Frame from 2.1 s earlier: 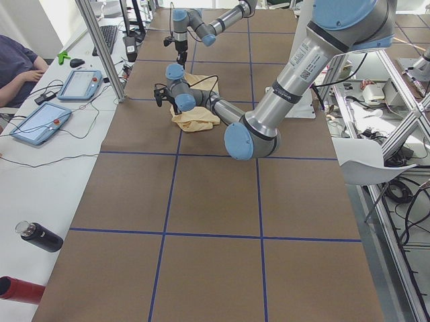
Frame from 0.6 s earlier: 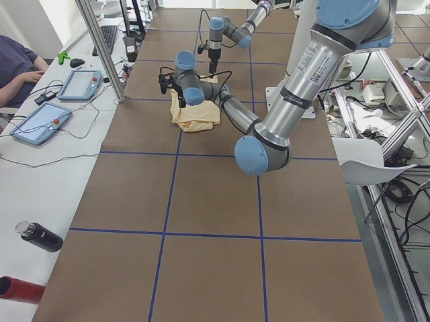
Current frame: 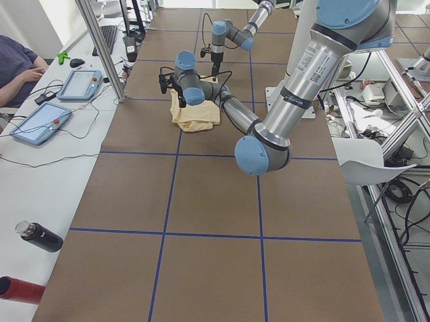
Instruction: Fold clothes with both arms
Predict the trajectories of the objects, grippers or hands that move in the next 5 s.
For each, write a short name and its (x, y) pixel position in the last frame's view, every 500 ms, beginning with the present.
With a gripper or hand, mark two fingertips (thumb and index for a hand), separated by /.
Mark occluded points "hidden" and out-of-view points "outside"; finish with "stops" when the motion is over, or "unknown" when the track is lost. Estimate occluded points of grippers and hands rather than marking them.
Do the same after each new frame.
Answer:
pale yellow shirt: (196, 102) (196, 102) (196, 101) (210, 90) (218, 87) (226, 85) (234, 82) stops
robot's left gripper: (181, 107)/(178, 91) (181, 109)/(179, 94) (182, 110)/(179, 94) (182, 110)/(179, 94) (183, 112)/(180, 97) (184, 115)/(181, 100) (200, 110)/(197, 96) (229, 103)/(223, 89) (243, 105)/(237, 93) (244, 108)/(238, 97) (242, 108)/(238, 98)
robot's right gripper: (215, 81)/(217, 75) (216, 80)/(216, 79) (217, 77)/(217, 77) (233, 65)/(233, 65) (255, 63)/(255, 63) (267, 65)/(267, 64) (241, 63)/(244, 58) (222, 55)/(225, 51) (217, 53)/(220, 49) stops

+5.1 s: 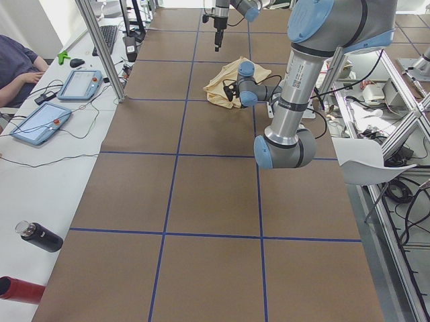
pale yellow shirt: (234, 82) (234, 82) (234, 83) (233, 83) (233, 83) (228, 86) (219, 91) (213, 94) (207, 96) (202, 98) (202, 98)
robot's left gripper: (242, 107)/(237, 98) (241, 108)/(236, 99) (240, 107)/(236, 99) (239, 105)/(237, 101) (235, 101)/(235, 101) (219, 100)/(219, 100) (201, 104)/(200, 103) (182, 104)/(182, 103) (173, 105)/(173, 105) (173, 106)/(172, 102) (182, 111)/(179, 97)
robot's right gripper: (217, 52)/(219, 48) (217, 52)/(220, 48) (217, 52)/(220, 48) (217, 52)/(220, 48) (217, 51)/(219, 47) (216, 51)/(219, 47) (216, 50)/(219, 46) (216, 50)/(218, 46) (215, 51)/(218, 46) (215, 52)/(217, 48) (216, 63)/(218, 58)

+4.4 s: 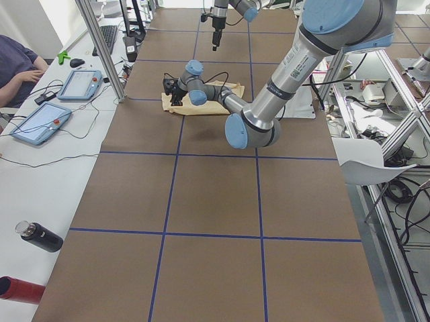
human hand on the left: (40, 71)/(44, 74) (39, 71)/(43, 74) (38, 72)/(42, 74) (39, 72)/(43, 74) (39, 71)/(43, 74) (39, 71)/(43, 73) (35, 68)/(39, 71) (32, 65)/(36, 69) (28, 63)/(32, 66) (26, 61)/(31, 64) (25, 60)/(30, 63)
robot's left gripper: (172, 105)/(172, 104) (179, 110)/(177, 97) (187, 113)/(184, 98) (190, 113)/(188, 98) stops
robot's right gripper: (215, 51)/(218, 47) (215, 60)/(217, 54) (223, 76)/(222, 68) (233, 86)/(230, 76) (236, 88)/(232, 78) (236, 88)/(233, 78) (235, 86)/(232, 76) (236, 80)/(233, 70) (230, 78)/(226, 68) (216, 83)/(213, 73) (212, 86)/(208, 77)

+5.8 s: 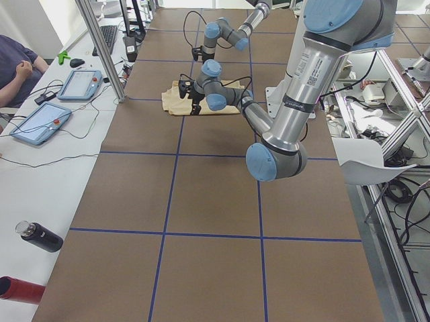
human hand on the left: (26, 62)/(32, 64) (30, 66)/(35, 68) (33, 70)/(38, 72) (36, 78)/(40, 77) outside outside outside outside outside outside outside
robot's left gripper: (191, 114)/(189, 100) (191, 114)/(189, 100) (191, 114)/(190, 99) (192, 114)/(190, 99) (192, 114)/(190, 100) (191, 114)/(189, 99) (191, 113)/(189, 99) (206, 109)/(203, 95) (232, 103)/(226, 89) (240, 109)/(232, 97) (245, 114)/(237, 104)
robot's right gripper: (208, 78)/(205, 69) (204, 75)/(200, 67) (195, 79)/(192, 70) (194, 83)/(191, 74) (198, 86)/(194, 76) (200, 85)/(196, 75) (195, 76)/(192, 67) (200, 70)/(197, 63) (208, 66)/(208, 60) (214, 68)/(214, 62) (215, 69)/(215, 63)

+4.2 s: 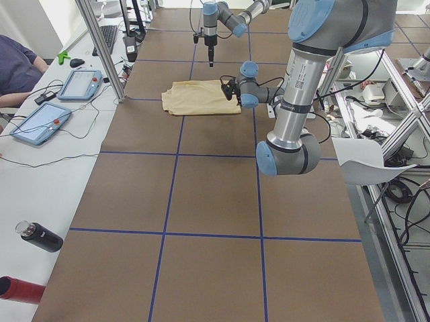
robot's left gripper: (237, 105)/(230, 92) (242, 112)/(234, 101) (246, 114)/(238, 104) (243, 112)/(238, 105) (242, 113)/(237, 106) (241, 114)/(237, 107) (240, 112)/(237, 108) (237, 110)/(237, 110) stops
robot's right gripper: (212, 67)/(212, 61) (214, 69)/(214, 63) (215, 69)/(215, 63) (215, 69)/(215, 63) (215, 69)/(215, 63) (215, 69)/(215, 63) (215, 69)/(215, 63) (215, 69)/(215, 63) (217, 69)/(219, 63) (227, 78)/(233, 72) (231, 82)/(238, 75)

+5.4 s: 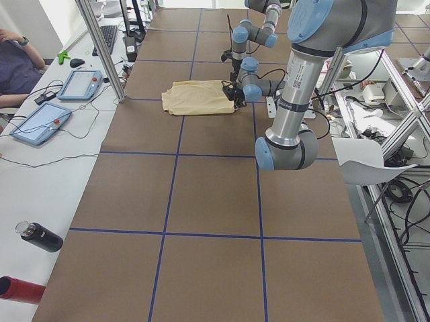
pale yellow shirt: (201, 98) (201, 98) (201, 98) (201, 98) (201, 97) (201, 97) (203, 96) (207, 96) (212, 96) (211, 97) (205, 98)
robot's left gripper: (235, 108)/(235, 108) (235, 108)/(235, 108) (235, 108)/(235, 108) (235, 108)/(235, 108) (235, 108)/(235, 108) (235, 108)/(235, 108) (236, 107)/(236, 107) (247, 101)/(247, 100) (254, 97)/(254, 97) (237, 93)/(237, 92) (209, 91)/(209, 91)
robot's right gripper: (235, 85)/(241, 78) (236, 88)/(243, 80) (236, 89)/(243, 81) (236, 91)/(242, 82) (237, 90)/(241, 85) (238, 88)/(239, 88) (239, 85)/(239, 85) (244, 82)/(245, 82) (250, 79)/(251, 79) (229, 72)/(230, 71) (206, 72)/(207, 72)

